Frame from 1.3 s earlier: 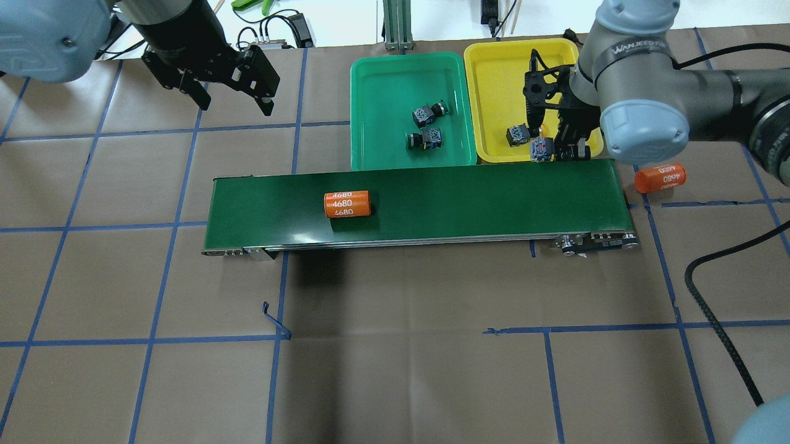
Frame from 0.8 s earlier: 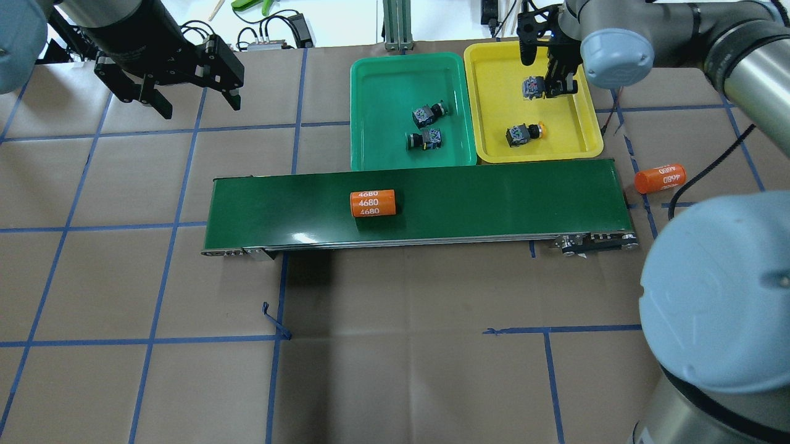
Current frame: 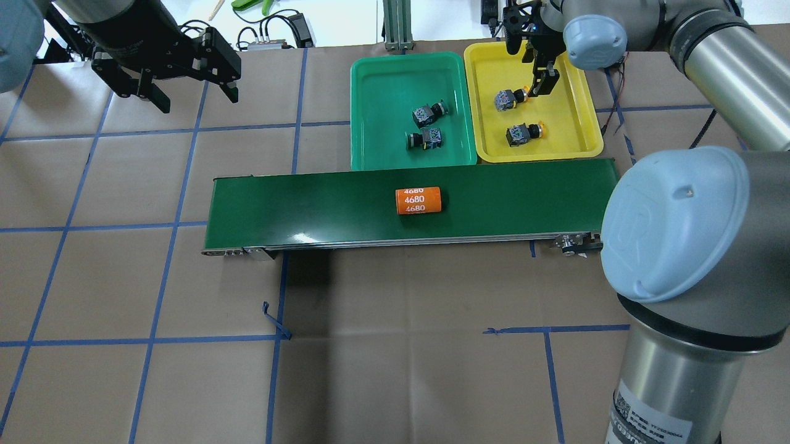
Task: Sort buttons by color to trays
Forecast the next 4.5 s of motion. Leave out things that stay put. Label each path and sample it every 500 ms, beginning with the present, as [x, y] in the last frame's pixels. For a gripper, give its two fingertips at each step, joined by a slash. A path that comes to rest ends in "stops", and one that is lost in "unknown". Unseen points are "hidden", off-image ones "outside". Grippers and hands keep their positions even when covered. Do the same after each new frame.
orange cylinder marked 4680: [418, 201] [444, 199] [471, 198] [498, 196] [524, 195] [550, 195] [576, 193] [604, 191] [635, 191] [677, 204]
robot's right gripper: [533, 94]/[529, 64] [558, 120]/[549, 86] [563, 162]/[555, 122] [543, 165]/[546, 119] [532, 147]/[569, 108] [539, 131]/[600, 119] [551, 148]/[621, 149] [556, 146]/[627, 148] [555, 122]/[625, 124] [554, 120]/[624, 122]

